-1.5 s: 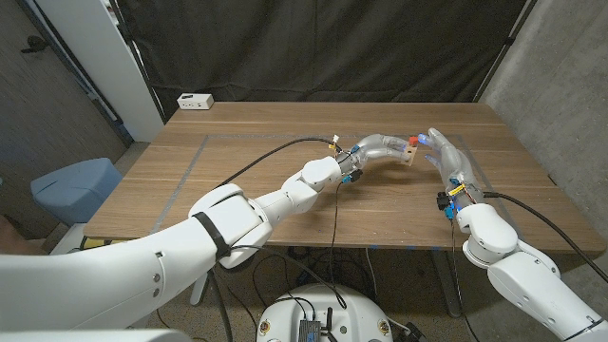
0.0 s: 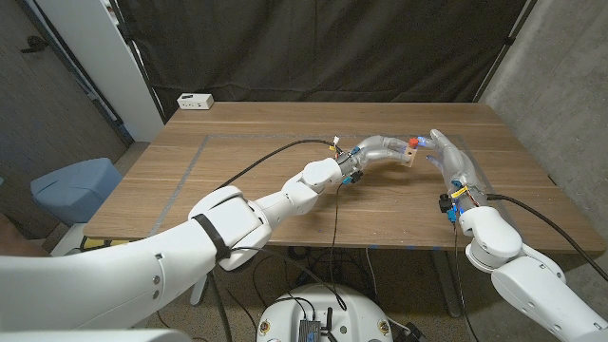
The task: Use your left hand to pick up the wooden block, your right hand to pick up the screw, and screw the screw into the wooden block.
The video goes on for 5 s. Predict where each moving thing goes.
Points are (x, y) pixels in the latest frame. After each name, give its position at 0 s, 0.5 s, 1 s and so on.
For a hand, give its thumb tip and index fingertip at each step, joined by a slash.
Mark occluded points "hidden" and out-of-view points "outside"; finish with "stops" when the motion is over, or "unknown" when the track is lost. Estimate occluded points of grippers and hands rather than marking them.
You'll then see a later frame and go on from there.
right hand: (433, 131)/(418, 140) (431, 131)/(417, 141) (431, 132)/(415, 143) (428, 133)/(411, 146) (426, 134)/(408, 146) (434, 134)/(416, 146) (436, 133)/(420, 144) stops

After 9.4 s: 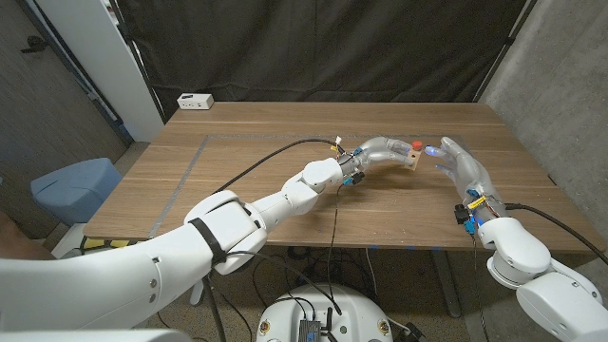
right hand: (444, 139)/(426, 149) (444, 137)/(428, 146) (441, 135)/(426, 143) (437, 134)/(422, 142) (435, 135)/(420, 142) (435, 134)/(420, 142) (435, 135)/(419, 143) (435, 136)/(418, 145) (435, 137)/(417, 147) (434, 138)/(416, 149) (431, 138)/(413, 150)

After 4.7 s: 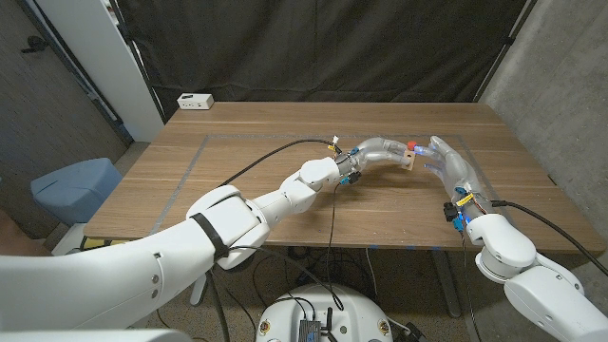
robot's right hand: (421, 142) (418, 142) (425, 143) (431, 141) (434, 138) (432, 136) (430, 135) (427, 136) stops

